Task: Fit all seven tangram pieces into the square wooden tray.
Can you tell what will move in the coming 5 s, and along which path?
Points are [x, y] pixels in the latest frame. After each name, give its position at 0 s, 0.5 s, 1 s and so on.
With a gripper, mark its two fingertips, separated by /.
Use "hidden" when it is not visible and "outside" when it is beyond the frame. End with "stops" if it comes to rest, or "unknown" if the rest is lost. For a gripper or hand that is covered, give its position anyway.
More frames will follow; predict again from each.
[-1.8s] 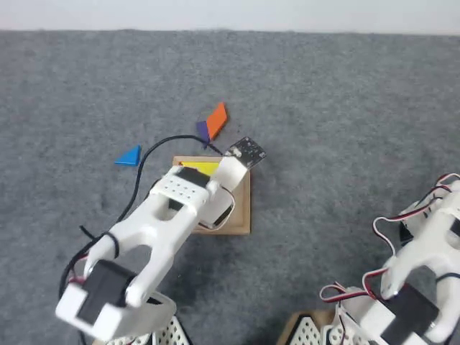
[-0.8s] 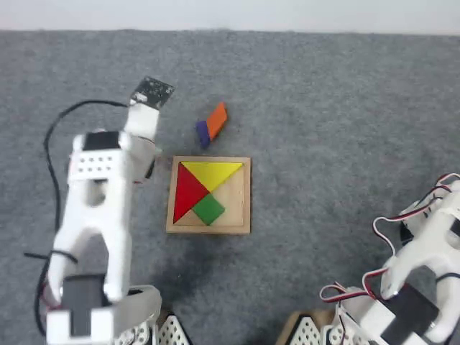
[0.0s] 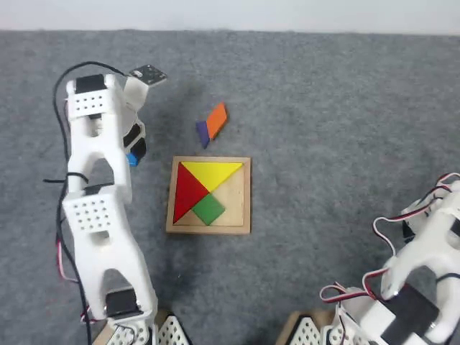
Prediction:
blue triangle: [130, 157] [129, 159] [127, 162] [125, 165] [124, 188] [125, 199] [136, 198] [167, 203] [198, 207] [223, 211] [223, 211]
left gripper: [119, 154]/[142, 155] [119, 158]/[141, 162] [118, 162]/[139, 167] [117, 165]/[136, 172] [118, 184]/[136, 191] [119, 194]/[137, 200] [125, 191]/[142, 197] [123, 189]/[139, 192] [121, 187]/[137, 187] [119, 185]/[135, 183] [117, 185]/[133, 183]
right gripper: [405, 236]/[411, 229] [404, 234]/[410, 227] [404, 234]/[410, 227] [404, 234]/[410, 227] [404, 234]/[410, 227] [404, 234]/[410, 227] [397, 232]/[402, 225] [360, 219]/[367, 214] [324, 207]/[331, 203] [286, 199]/[293, 196] [244, 211]/[251, 207]

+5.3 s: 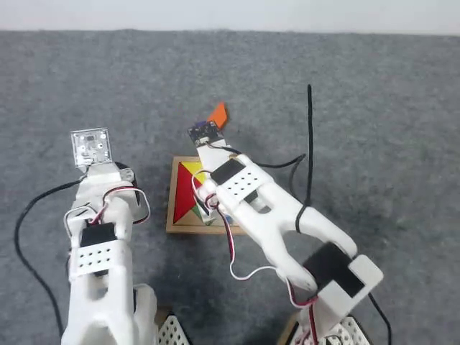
blue triangle: [223, 211] hidden hidden [227, 196] [228, 195] [229, 195] hidden hidden hidden [215, 178] [217, 174]
red triangle: [188, 193] [188, 193] [188, 193] [188, 193] [188, 193] [188, 193] [188, 193] [187, 193] [183, 194] [179, 195] [177, 195]
yellow triangle: [211, 173] [211, 173] [211, 173] [211, 173] [211, 173] [211, 173] [211, 173] [210, 173] [204, 173] [198, 172] [195, 171]
square wooden tray: [210, 195] [210, 195] [210, 195] [210, 195] [210, 195] [210, 195] [210, 195] [209, 195] [206, 194] [202, 194] [200, 193]
right gripper: [218, 218]/[225, 214] [215, 202]/[221, 199] [216, 199]/[223, 196] [222, 182]/[228, 179] [222, 184]/[228, 182] [225, 189]/[232, 187] [228, 199]/[233, 194] [229, 200]/[232, 195] [229, 192]/[232, 187] [229, 184]/[232, 179] [230, 178]/[233, 172]

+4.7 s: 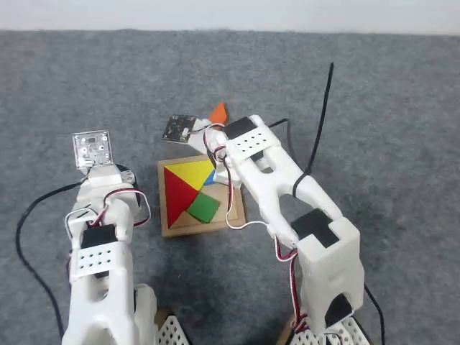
blue triangle: [215, 178] [218, 172] [221, 167] [223, 162] [223, 162] [223, 162] [221, 164] [218, 165] [218, 165] [217, 183] [216, 186]
right gripper: [229, 181]/[231, 175] [231, 176]/[233, 170] [233, 171]/[235, 165] [236, 165]/[238, 158] [243, 155]/[246, 149] [242, 151]/[247, 148] [229, 155]/[236, 157] [219, 156]/[226, 159] [216, 155]/[223, 157] [216, 156]/[222, 157] [222, 153]/[229, 154]

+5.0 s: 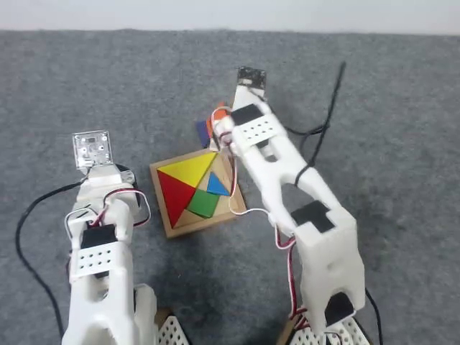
blue triangle: [216, 186] [217, 187] [213, 188] [207, 188] [207, 187] [207, 186] [207, 186] [207, 187] [210, 193] [211, 196] [211, 196]
green square: [203, 203] [203, 203] [202, 203] [201, 203] [201, 203] [201, 203] [201, 203] [202, 205] [203, 211] [204, 215] [204, 215]
red triangle: [175, 195] [175, 195] [175, 195] [175, 195] [175, 195] [175, 195] [175, 195] [176, 197] [178, 202] stops
yellow triangle: [190, 169] [190, 169] [190, 169] [190, 169] [190, 169] [190, 169] [190, 169] [191, 170] [195, 175] [197, 178] [197, 178]
square wooden tray: [197, 190] [197, 190] [197, 190] [197, 190] [197, 190] [197, 190] [197, 190] [198, 192] [201, 197] stops
left gripper: [117, 187]/[133, 184] [117, 187]/[133, 184] [117, 187]/[133, 184] [117, 187]/[133, 184] [117, 187]/[133, 184] [122, 186]/[138, 183] [150, 171]/[165, 170] [165, 158]/[180, 158] [176, 157]/[191, 159] [183, 148]/[201, 152] [193, 132]/[215, 137]
right gripper: [222, 153]/[229, 154] [222, 183]/[229, 182] [211, 185]/[217, 183] [200, 185]/[207, 183] [204, 179]/[210, 176] [235, 173]/[242, 171] [250, 191]/[256, 189] [253, 193]/[259, 191] [262, 188]/[268, 186] [270, 184]/[276, 182] [271, 183]/[277, 182]

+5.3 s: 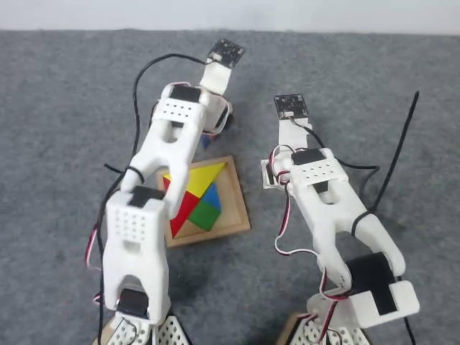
orange parallelogram: [216, 120] [218, 123] [220, 124] [224, 121] [228, 118] [234, 118] hidden [207, 134] [224, 158] [234, 169] hidden
left gripper: [202, 123]/[225, 130] [204, 123]/[226, 132] [207, 122]/[227, 133] [212, 121]/[229, 132] [216, 120]/[231, 131] [220, 121]/[232, 131] [212, 121]/[226, 128] [200, 132]/[215, 137] [215, 165]/[230, 168] [223, 185]/[238, 187] [221, 191]/[238, 194]
right gripper: [271, 183]/[277, 182] [271, 183]/[277, 182] [271, 183]/[277, 182] [271, 183]/[277, 182] [271, 183]/[277, 182] [272, 183]/[279, 182] [277, 182]/[284, 181] [284, 180]/[290, 179] stops

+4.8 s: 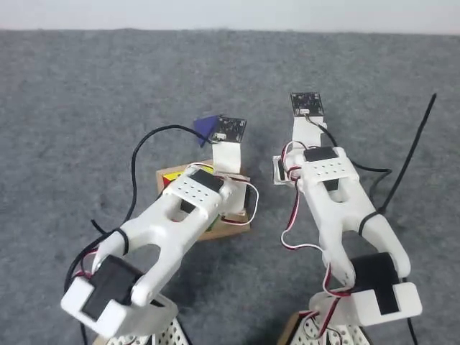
left gripper: [221, 191]/[237, 193] [221, 192]/[239, 194] [217, 188]/[238, 189] [213, 183]/[235, 184] [201, 178]/[224, 178] [205, 183]/[228, 185] [186, 182]/[209, 183] [125, 184]/[147, 180] [107, 192]/[128, 186] stops
right gripper: [283, 180]/[290, 179] [283, 180]/[290, 179] [283, 180]/[290, 179] [283, 180]/[290, 179] [283, 180]/[290, 179] [283, 180]/[290, 179] [282, 179]/[288, 179] [250, 183]/[256, 182] [209, 191]/[216, 188] [210, 187]/[217, 185] [219, 183]/[225, 181]

